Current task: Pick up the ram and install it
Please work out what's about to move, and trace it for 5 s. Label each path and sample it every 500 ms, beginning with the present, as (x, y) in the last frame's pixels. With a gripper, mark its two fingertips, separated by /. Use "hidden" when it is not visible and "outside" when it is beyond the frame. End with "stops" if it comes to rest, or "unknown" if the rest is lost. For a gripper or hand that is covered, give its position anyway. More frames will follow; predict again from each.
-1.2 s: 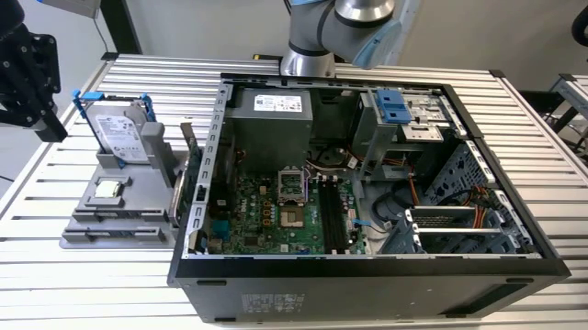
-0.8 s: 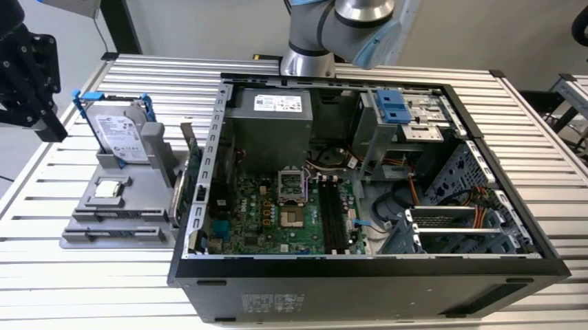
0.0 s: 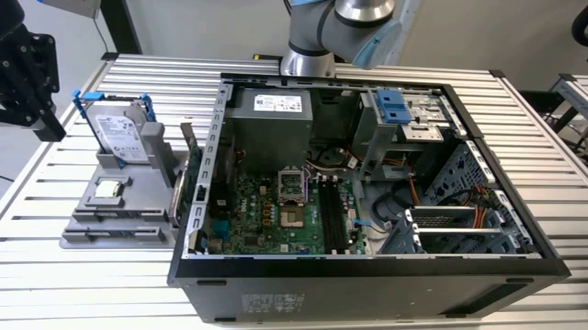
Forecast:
gripper: (54, 137)/(54, 137) (54, 137)/(54, 137) (54, 137)/(54, 137) (62, 108)/(34, 154) (64, 103)/(31, 157) (63, 103)/(31, 157) (63, 104)/(31, 158) (63, 104)/(30, 158) (64, 106)/(32, 160) stops

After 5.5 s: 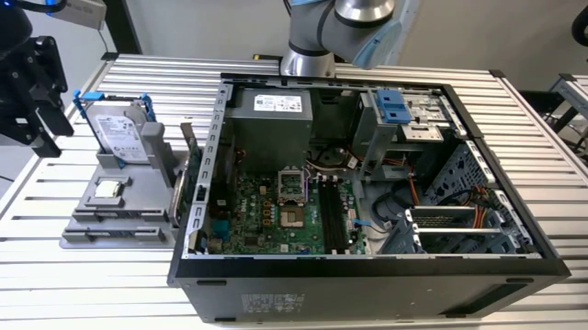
gripper: (68, 111)/(35, 165) (70, 115)/(39, 169) (72, 117)/(41, 171) (73, 119)/(42, 173) (74, 122)/(44, 175) (76, 125)/(46, 178) (77, 127)/(48, 180) (79, 129)/(50, 182) (80, 132)/(52, 185) (82, 135)/(55, 188) (84, 138)/(57, 190)

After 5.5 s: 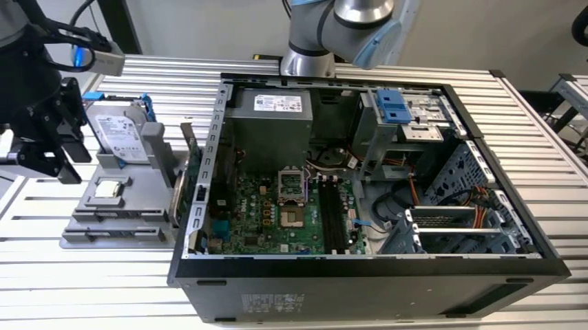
gripper: (86, 140)/(59, 193) (87, 143)/(61, 195) (89, 146)/(64, 198) (90, 149)/(66, 201) (92, 151)/(68, 203) (93, 153)/(70, 205) (95, 156)/(72, 207) (96, 157)/(73, 209) (97, 159)/(75, 211) stops

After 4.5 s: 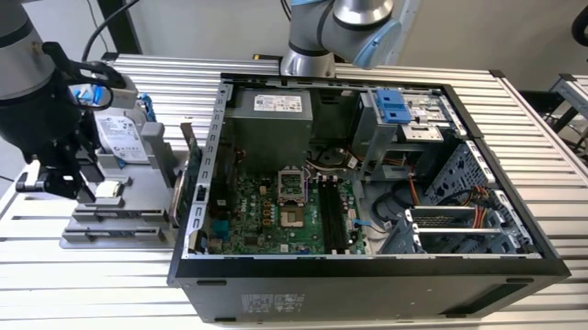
gripper: (98, 161)/(76, 213) (99, 163)/(77, 214) (101, 166)/(80, 217) (102, 172)/(80, 224) (101, 181)/(80, 234) (102, 194)/(79, 249) (103, 199)/(81, 253) (105, 201)/(83, 255) (106, 202)/(84, 257) (107, 204)/(85, 258) (109, 206)/(88, 260)

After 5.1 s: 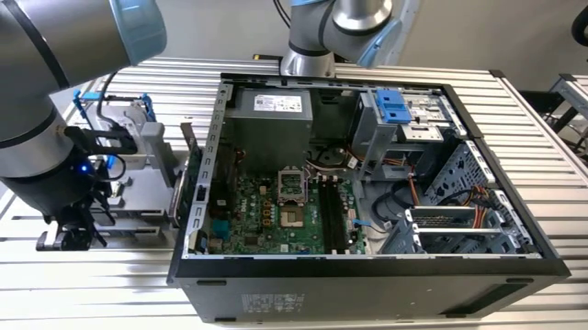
gripper: (110, 206)/(89, 260) (114, 205)/(93, 259) (117, 201)/(97, 253) (117, 201)/(98, 252) (117, 202)/(98, 253) stops

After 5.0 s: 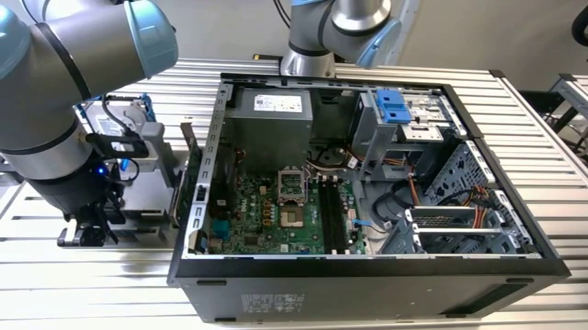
gripper: (120, 206)/(101, 256) (120, 206)/(101, 256) (120, 206)/(101, 256) (120, 206)/(101, 256) (120, 206)/(101, 256) (120, 206)/(101, 256) (120, 206)/(101, 256) (120, 206)/(101, 256) (114, 233)/(114, 233) stops

